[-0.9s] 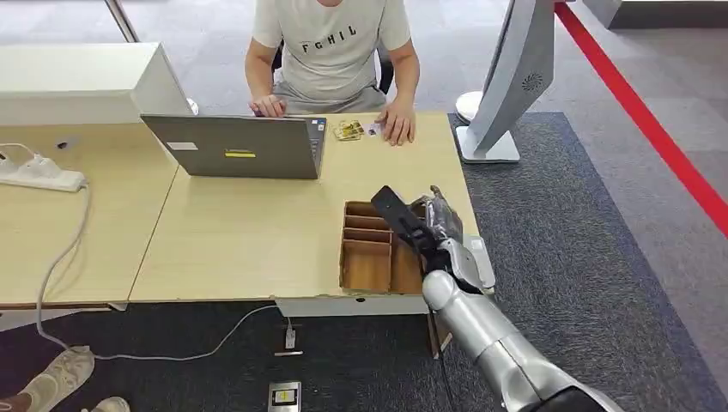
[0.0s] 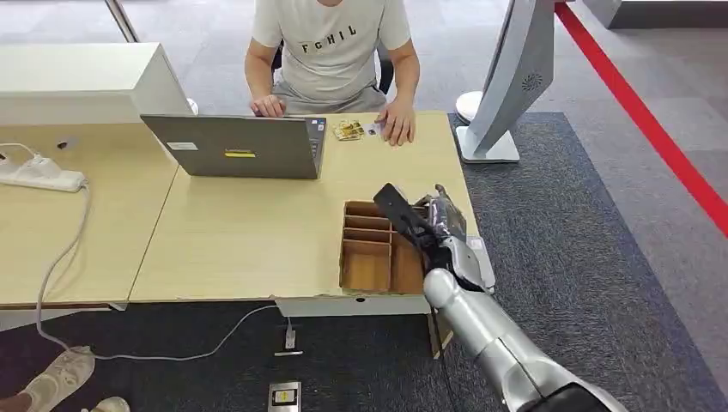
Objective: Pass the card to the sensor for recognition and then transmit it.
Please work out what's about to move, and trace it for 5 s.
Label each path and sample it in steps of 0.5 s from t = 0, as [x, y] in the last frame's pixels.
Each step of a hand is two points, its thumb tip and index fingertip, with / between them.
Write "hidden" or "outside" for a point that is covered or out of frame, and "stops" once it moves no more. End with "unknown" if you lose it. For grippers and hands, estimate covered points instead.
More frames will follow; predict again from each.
yellow patterned card: hidden hidden hidden hidden [369, 157] [343, 156] [333, 174] [336, 183] [341, 186] [348, 160] [379, 123]
robot hand: [417, 213]/[414, 205] [415, 214]/[412, 207] [409, 215]/[406, 208] [396, 188]/[390, 181] [381, 156]/[374, 148] [352, 154]/[344, 146] [341, 171]/[332, 165] [343, 179]/[334, 174] [348, 183]/[339, 177] [361, 185]/[358, 163] [373, 197]/[388, 170]
human hand on the right: [377, 120]/[386, 139] [375, 120]/[384, 139] [375, 120]/[384, 139] [375, 120]/[384, 138] [370, 109]/[377, 126] [347, 84]/[353, 98] [334, 107]/[342, 123] [329, 136]/[338, 154] [332, 151]/[339, 170] [348, 131]/[351, 148] [386, 110]/[389, 119]

